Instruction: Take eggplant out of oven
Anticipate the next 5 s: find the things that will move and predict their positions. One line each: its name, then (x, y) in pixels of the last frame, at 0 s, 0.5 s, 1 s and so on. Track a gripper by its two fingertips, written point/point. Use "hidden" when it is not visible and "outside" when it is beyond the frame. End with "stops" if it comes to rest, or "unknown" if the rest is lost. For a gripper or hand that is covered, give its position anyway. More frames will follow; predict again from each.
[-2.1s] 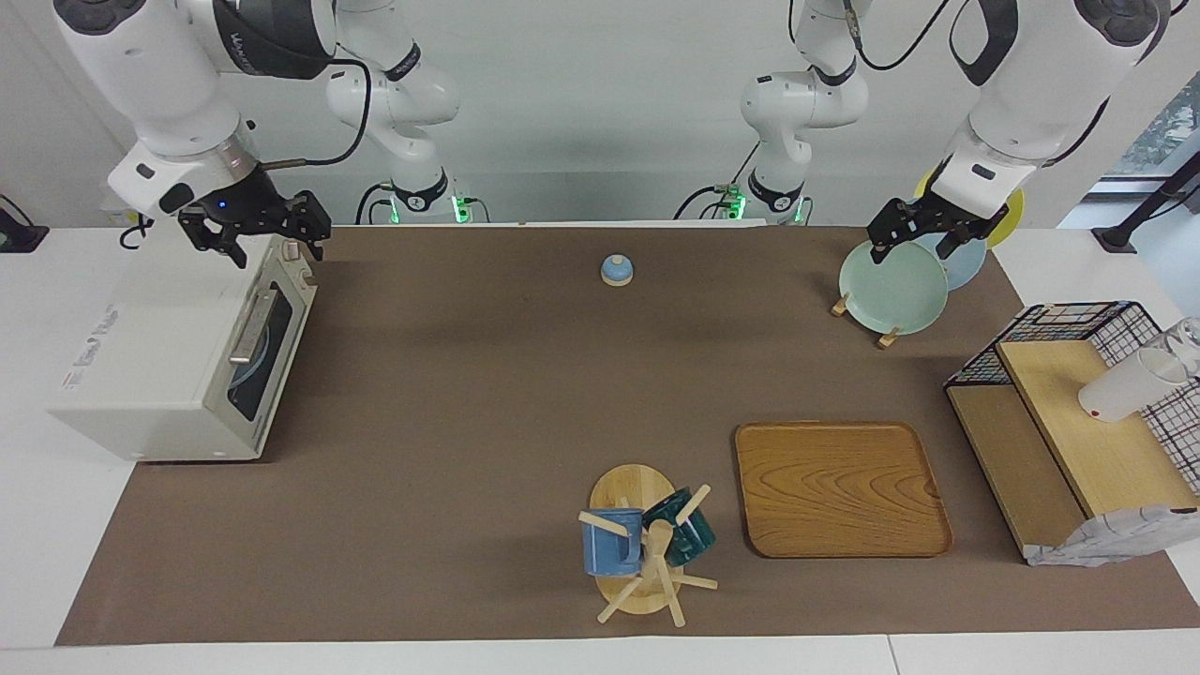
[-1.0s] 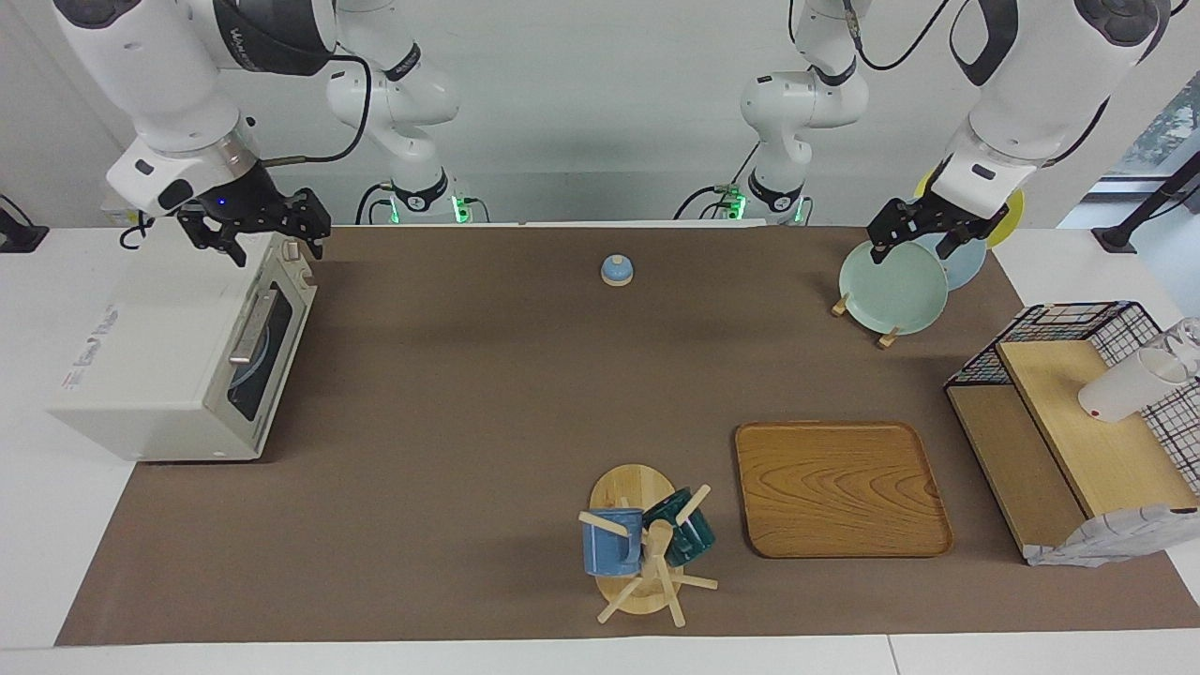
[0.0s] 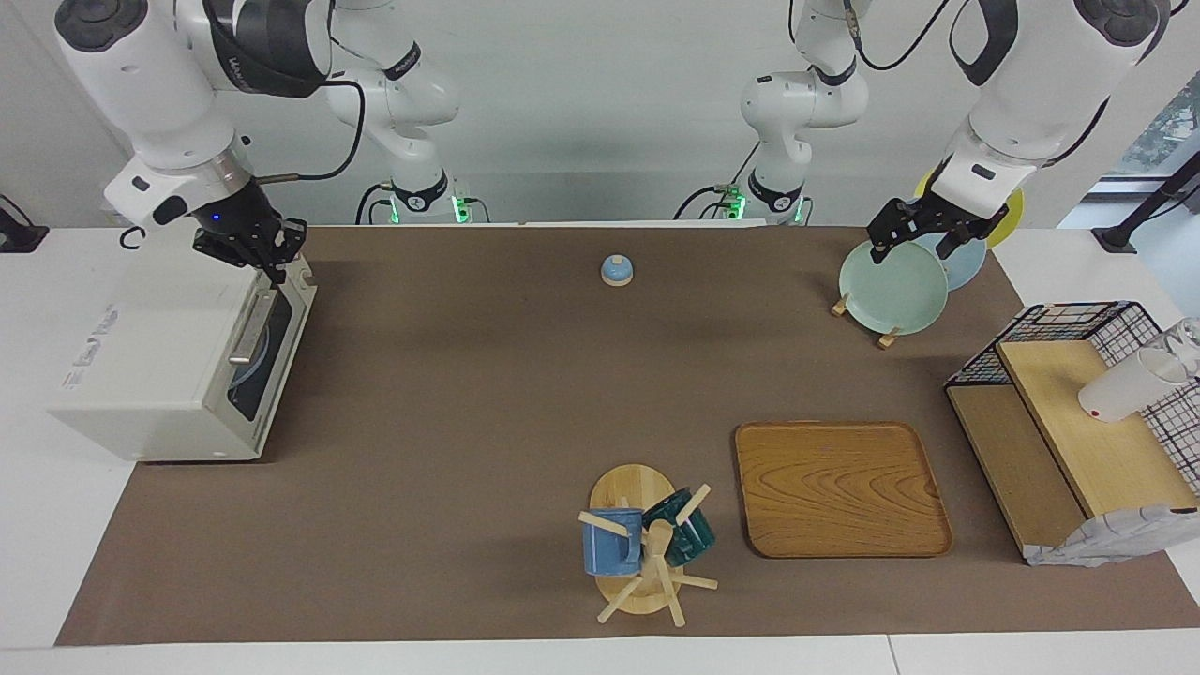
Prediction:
toaster oven door: (264, 356) (264, 356) (264, 356) (264, 356) (264, 356) (264, 356) (272, 358) (280, 358) (294, 362) (310, 370) (319, 375)
robot's left gripper: (880, 257)/(941, 252) (881, 257)/(941, 252) (883, 254)/(944, 249) (865, 259)/(924, 257) (826, 265)/(884, 267) (813, 267)/(870, 270) stops
robot's right gripper: (278, 278)/(279, 278) (268, 295)/(268, 295) (262, 309)/(263, 309) (263, 317)/(264, 317) (256, 318)/(256, 318) (257, 318)/(258, 318) (292, 332)/(292, 332) (312, 340)/(312, 340) (338, 352)/(339, 352) (361, 372)/(362, 372) (373, 384)/(374, 384)

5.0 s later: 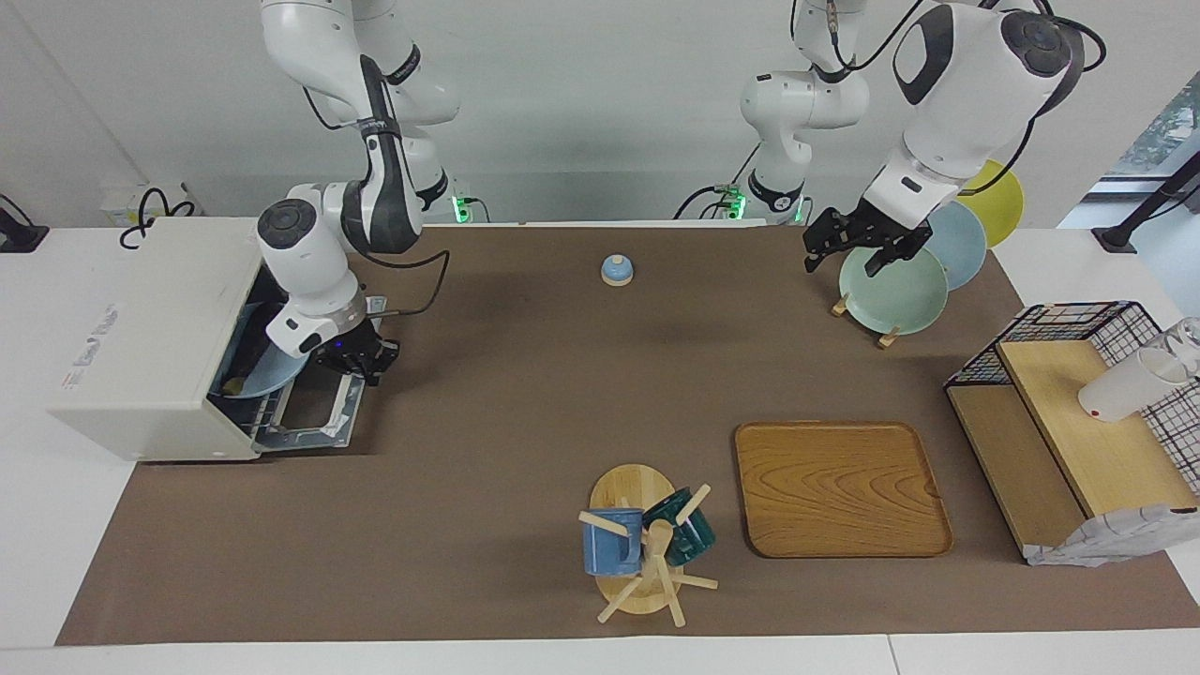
light blue plate: (257, 356) (262, 358) (264, 358) (264, 358) (264, 358) (262, 358) (270, 362) (324, 361) (424, 350) (530, 337) (602, 353)
dark purple eggplant: (249, 354) (256, 356) (257, 356) (257, 356) (257, 356) (254, 356) (269, 360) (322, 359) (416, 347) (513, 335) (586, 351)
robot's right gripper: (373, 383)/(373, 383) (380, 396)/(381, 396) (379, 377)/(380, 377) (303, 352)/(322, 354) (311, 357)/(329, 358) (308, 354)/(319, 354) (317, 353)/(319, 353) (374, 349)/(376, 349) (472, 326)/(473, 326) (580, 323)/(582, 323) (665, 345)/(666, 345)

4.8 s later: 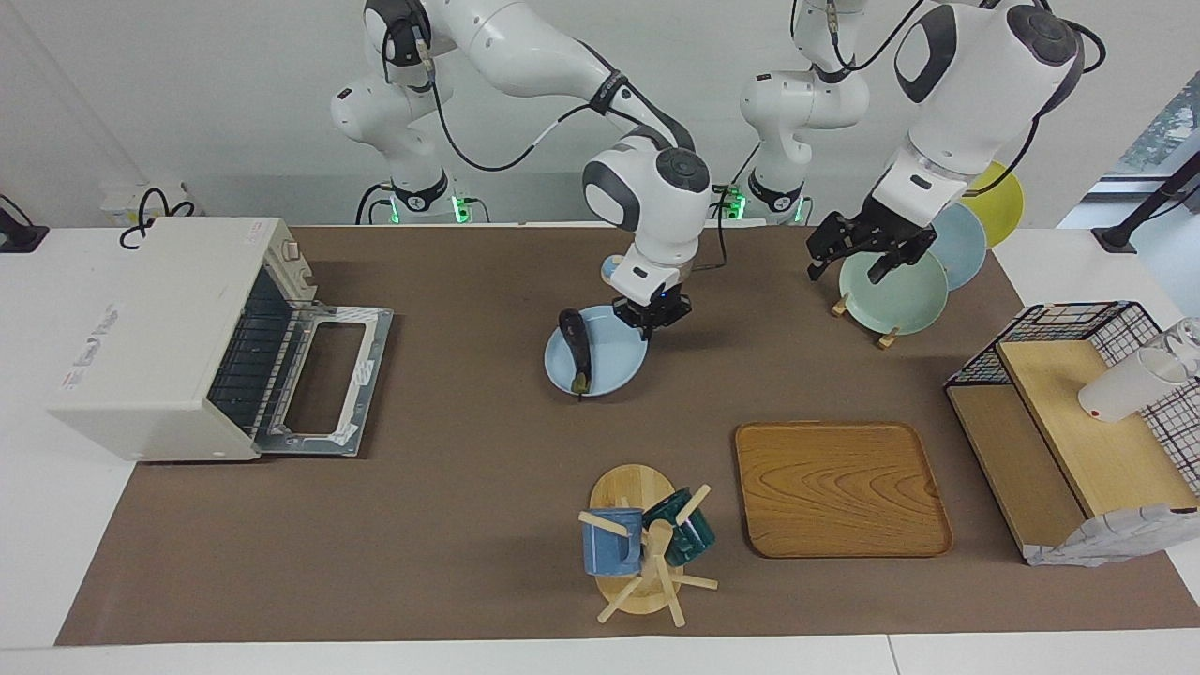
toaster oven door: (324, 381) (324, 381) (324, 381) (324, 381) (324, 381) (324, 381) (324, 381) (324, 381) (324, 381) (318, 376) (289, 362)
light blue plate: (596, 351) (614, 358) stops
dark purple eggplant: (576, 349) (606, 355) (630, 358) (630, 358) (630, 358) (630, 358) (629, 358) (628, 358) (628, 358) (637, 361) (700, 381)
robot's left gripper: (817, 276)/(872, 278) (818, 279)/(874, 281) (817, 279)/(873, 281) (746, 294)/(802, 300) (649, 327)/(702, 337) (626, 328)/(675, 339) (609, 339)/(656, 349) (606, 343)/(652, 352) (604, 343)/(645, 352) (615, 349)/(636, 353) (680, 362)/(703, 363)
robot's right gripper: (646, 339)/(648, 339) (667, 345)/(673, 345) (610, 341)/(622, 342) (495, 369)/(496, 369) (425, 388)/(425, 389) (410, 387)/(410, 388) (395, 385)/(396, 385) (388, 384)/(389, 384) (380, 384)/(380, 384) (376, 378)/(377, 378) (329, 342)/(329, 342)

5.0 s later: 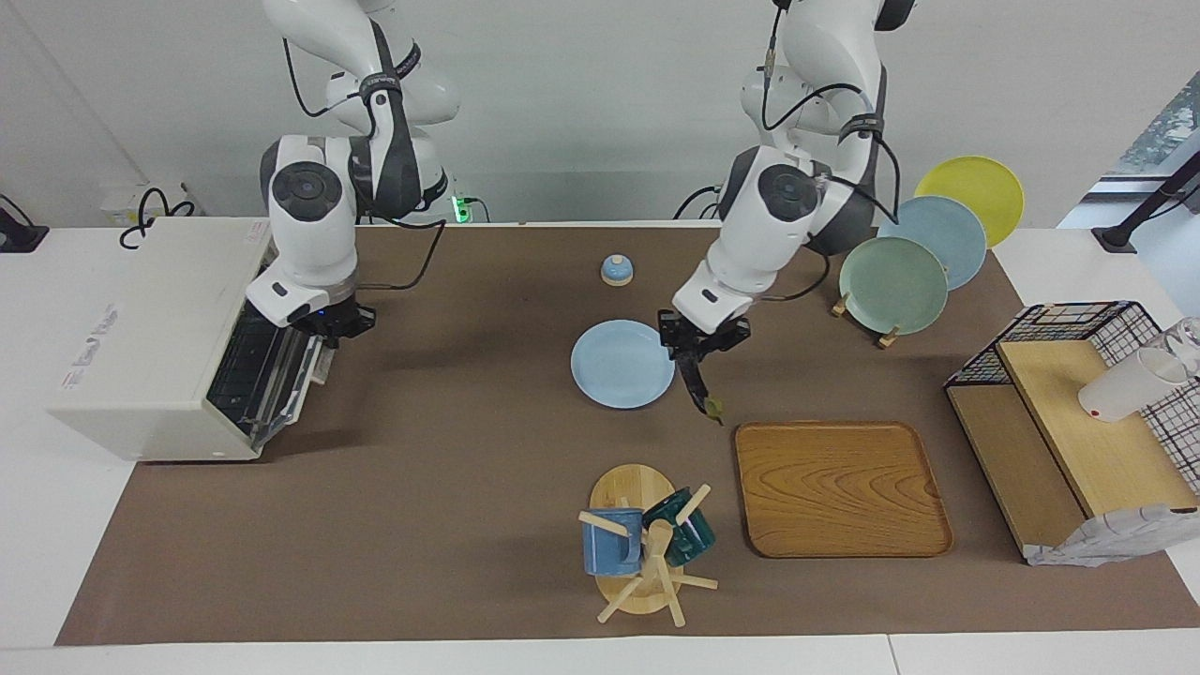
toaster oven door: (291, 362) (274, 358) stops
dark purple eggplant: (692, 375) (813, 456) (854, 501) (850, 512) (833, 505) stops
robot's left gripper: (672, 359)/(695, 361) (803, 428)/(826, 427) (830, 487)/(852, 487) (826, 487)/(849, 488) (817, 479)/(866, 482) (865, 403)/(926, 406) (889, 280)/(955, 282) (874, 265)/(933, 263) (894, 235)/(955, 232) (884, 240)/(945, 236) (884, 239)/(944, 236)
robot's right gripper: (333, 344)/(333, 344) (283, 326)/(283, 326) (279, 295)/(279, 295) (306, 276)/(313, 276) (290, 277)/(324, 275) (277, 270)/(342, 266) (267, 267)/(332, 264) (256, 267)/(322, 265) stops

